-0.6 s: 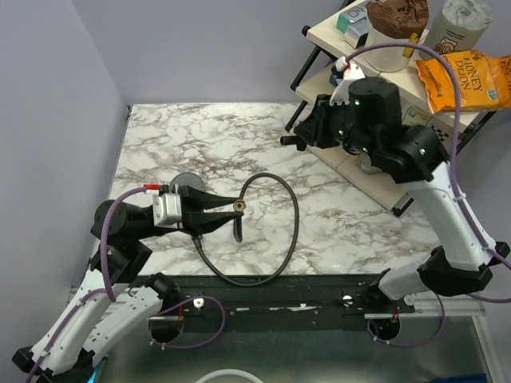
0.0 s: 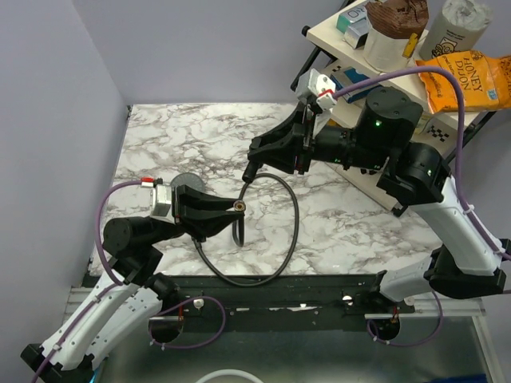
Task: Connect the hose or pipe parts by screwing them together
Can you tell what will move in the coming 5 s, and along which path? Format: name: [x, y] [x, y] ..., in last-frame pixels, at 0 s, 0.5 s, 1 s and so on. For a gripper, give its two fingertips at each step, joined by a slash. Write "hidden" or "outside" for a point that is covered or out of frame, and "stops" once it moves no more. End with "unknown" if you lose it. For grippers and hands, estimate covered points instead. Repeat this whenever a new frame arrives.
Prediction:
black angle valve fitting: [253, 164] [252, 165] [251, 166] [250, 167] [249, 168] [247, 169] [246, 170] [245, 172] [244, 173] stops
robot's left gripper: [242, 203]/[243, 210] [237, 202]/[238, 209] [237, 202]/[238, 209] [238, 202]/[239, 209] [239, 202]/[240, 209] [240, 202]/[241, 210] [242, 203]/[243, 210] [242, 198]/[243, 205] [242, 193]/[243, 198] [241, 190]/[243, 195] [242, 189]/[244, 194]
robot's right gripper: [249, 151]/[251, 143] [236, 184]/[234, 175] [226, 200]/[223, 192] [225, 202]/[221, 195] [230, 200]/[227, 192] [229, 197]/[226, 190] [233, 196]/[231, 189] [235, 190]/[234, 183] [236, 183]/[236, 176] [234, 179]/[236, 173] [236, 177]/[239, 172]

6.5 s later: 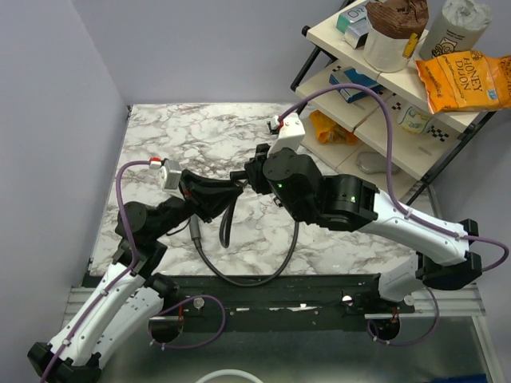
black angle valve fitting: [248, 173] [243, 186] [236, 205] [234, 205] [232, 202] [232, 200] [233, 198] [234, 195] [236, 193] [236, 189] [234, 185]
robot's left gripper: [238, 182]/[240, 186] [235, 186]/[236, 192] [234, 197]/[235, 204] [232, 200]/[233, 207] [233, 199]/[234, 206] [233, 199]/[234, 206] [233, 199]/[234, 206] [233, 196]/[234, 202] [235, 195]/[236, 201] [233, 194]/[234, 200] [232, 190]/[233, 196]
robot's right gripper: [249, 164]/[256, 163] [258, 139]/[263, 133] [232, 197]/[233, 187] [228, 194]/[228, 185] [226, 194]/[226, 186] [233, 191]/[233, 183] [231, 189]/[231, 182] [230, 187]/[230, 179] [233, 187]/[234, 180] [233, 185]/[234, 178] [231, 181]/[233, 175]

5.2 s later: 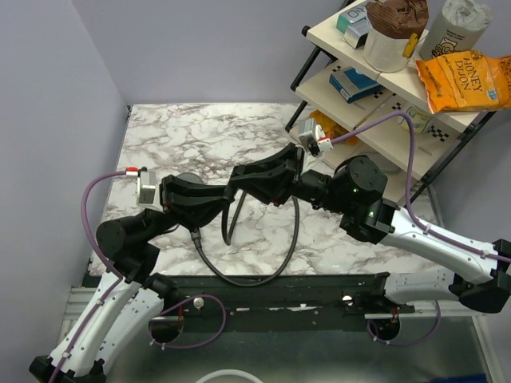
black angle valve fitting: [234, 184] [231, 179] [228, 175] [224, 173] [222, 171] [220, 169] [220, 167] [222, 165] [228, 180] [232, 207] [226, 207]
robot's left gripper: [231, 188]/[232, 193] [228, 182]/[230, 188] [228, 181]/[231, 187] [226, 178]/[229, 183] [226, 177]/[229, 181] [226, 176]/[229, 181] [226, 177]/[230, 181] [217, 178]/[220, 184] [218, 193]/[220, 200] [217, 201]/[218, 208] [219, 203]/[220, 210]
robot's right gripper: [230, 178]/[232, 171] [226, 173]/[229, 168] [223, 173]/[227, 168] [221, 168]/[227, 164] [223, 164]/[230, 162] [222, 163]/[229, 161] [223, 163]/[231, 161] [237, 132]/[245, 129] [220, 177]/[222, 168] [222, 208]/[218, 198] [214, 204]/[209, 195]

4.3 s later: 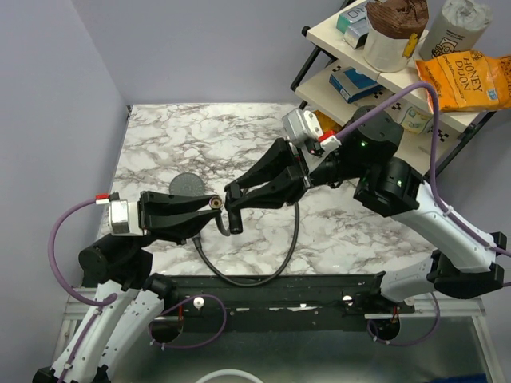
black angle valve fitting: [234, 207] [228, 207] [222, 207] [222, 204] [223, 200] [223, 193] [222, 184] [221, 176] [219, 174] [217, 170] [216, 169]
robot's left gripper: [217, 198]/[219, 206] [219, 202]/[220, 210] [218, 203]/[220, 211] [219, 203]/[220, 211] [222, 199]/[223, 205] [223, 192]/[225, 198] [222, 184]/[224, 189] [220, 181]/[222, 185] stops
robot's right gripper: [228, 200]/[225, 191] [214, 205]/[209, 197] [215, 202]/[211, 194] [213, 201]/[209, 193] [215, 198]/[212, 190] [216, 190]/[214, 182] [217, 179]/[217, 172] [217, 172]/[218, 167] [216, 172]/[218, 166] [212, 169]/[215, 164] [214, 167]/[219, 164]

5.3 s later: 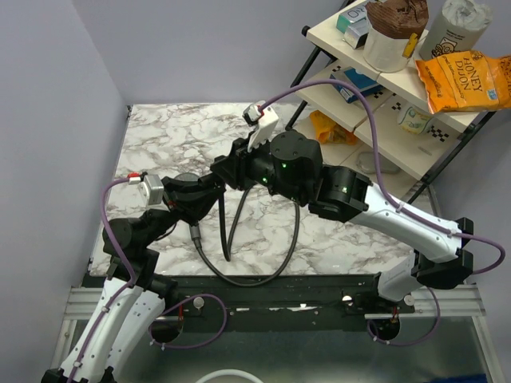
black angle valve fitting: [216, 169] [222, 171] [226, 171] [233, 176] [217, 204] [212, 212] [212, 211] [214, 207] [216, 201] [217, 195] [218, 192]
robot's left gripper: [220, 181]/[223, 185] [222, 182]/[224, 187] [224, 191]/[226, 197] [216, 206]/[218, 213] [217, 210]/[218, 217] [217, 211]/[218, 218] [218, 208]/[220, 215] [219, 206]/[220, 214] [220, 200]/[221, 206] [221, 196]/[223, 202] [220, 193]/[222, 199]
robot's right gripper: [213, 168]/[219, 164] [215, 168]/[222, 165] [217, 163]/[224, 159] [230, 168]/[235, 162] [214, 193]/[215, 183] [202, 213]/[201, 203] [205, 202]/[205, 193] [209, 200]/[209, 191] [210, 195]/[211, 187] [213, 190]/[214, 182] [213, 187]/[215, 179]

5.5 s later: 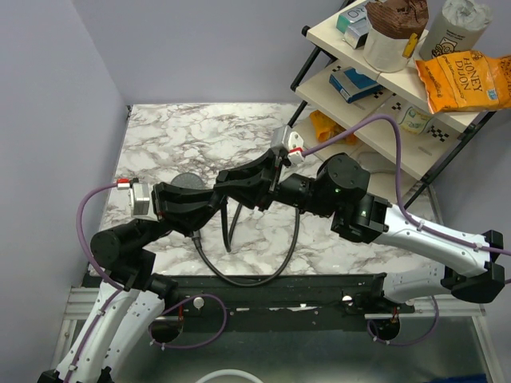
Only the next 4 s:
black angle valve fitting: [220, 188] [220, 182] [221, 176] [219, 175] [217, 180] [215, 181] [211, 184] [207, 185] [212, 183]
robot's left gripper: [223, 191]/[224, 196] [222, 186]/[224, 191] [222, 184]/[224, 189] [220, 182]/[222, 187] [217, 183]/[220, 187] [217, 182]/[219, 187] [213, 182]/[216, 187] [209, 183]/[212, 188] [215, 186]/[217, 191]
robot's right gripper: [215, 185]/[217, 178] [213, 178]/[218, 172] [215, 174]/[221, 169] [215, 169]/[222, 166] [205, 176]/[223, 167] [203, 176]/[223, 165] [197, 178]/[219, 164] [190, 180]/[213, 163] [195, 179]/[213, 168]

